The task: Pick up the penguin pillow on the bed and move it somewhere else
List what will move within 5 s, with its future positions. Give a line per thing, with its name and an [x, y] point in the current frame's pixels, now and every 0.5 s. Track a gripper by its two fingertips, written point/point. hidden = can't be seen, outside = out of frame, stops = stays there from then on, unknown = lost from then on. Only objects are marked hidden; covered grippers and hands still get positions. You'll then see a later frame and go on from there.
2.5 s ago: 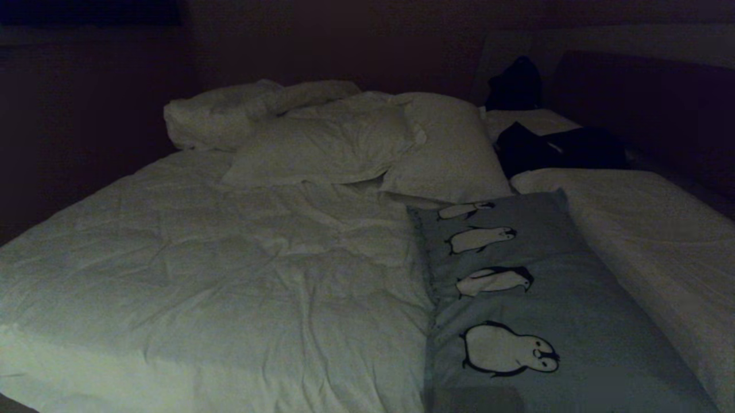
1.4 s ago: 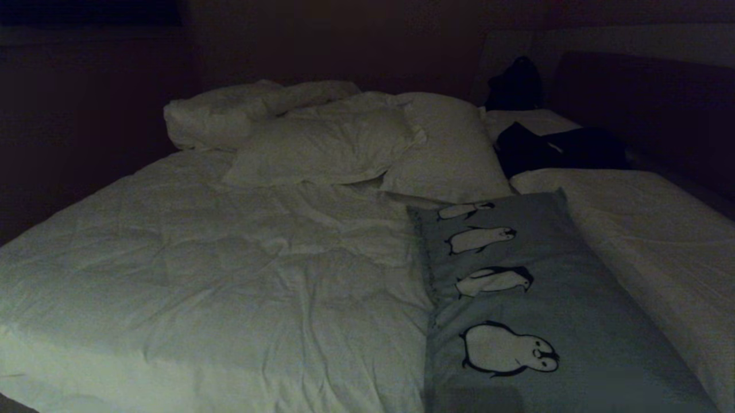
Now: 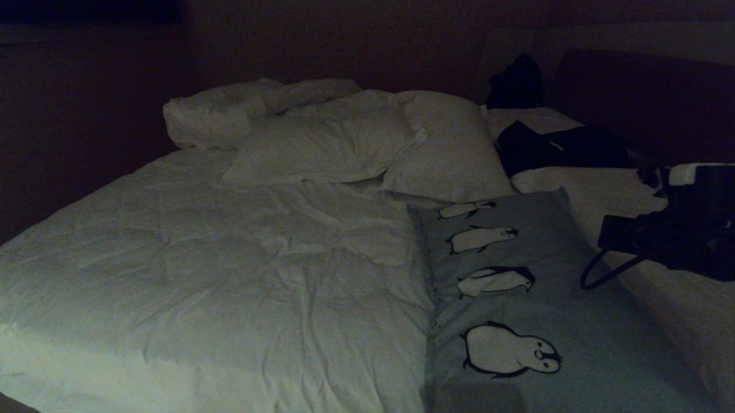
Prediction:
blue penguin pillow: [547, 314] [547, 314] [547, 314] [546, 314] [542, 315] [538, 317] [534, 319] [536, 320] [545, 316] [570, 299] [621, 269]
robot gripper: [605, 218]/[598, 243] [597, 216]/[594, 240] [585, 225]/[593, 241] [567, 234]/[578, 244] [540, 251]/[554, 263] [524, 266]/[539, 278] [517, 279]/[531, 289] [518, 281]/[531, 290] [535, 262]/[545, 271] [575, 217]/[584, 227] [630, 173]/[637, 184]

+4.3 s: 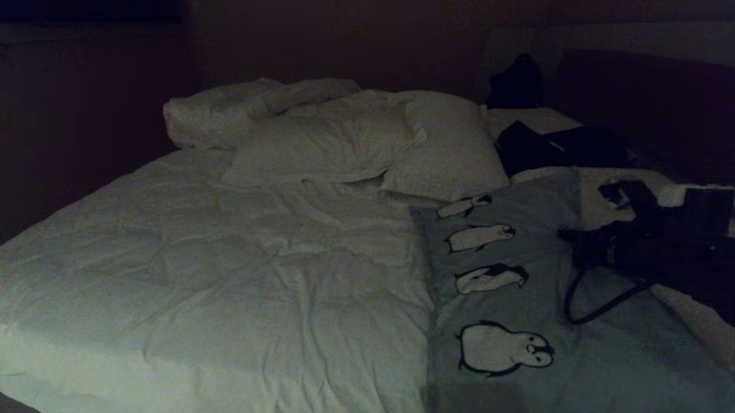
blue penguin pillow: [554, 309] [605, 278] [639, 257] [650, 248] [659, 233] [668, 208] [678, 182] [674, 223] [674, 246] [682, 246] [692, 243]
robot gripper: [557, 232]/[566, 241] [612, 188]/[619, 198] [653, 162]/[660, 172] [676, 161]/[681, 172] [696, 149]/[699, 160] [710, 120]/[713, 131] [724, 91]/[727, 101] [707, 141]/[713, 148] [701, 168]/[707, 174] [706, 170]/[713, 176] outside

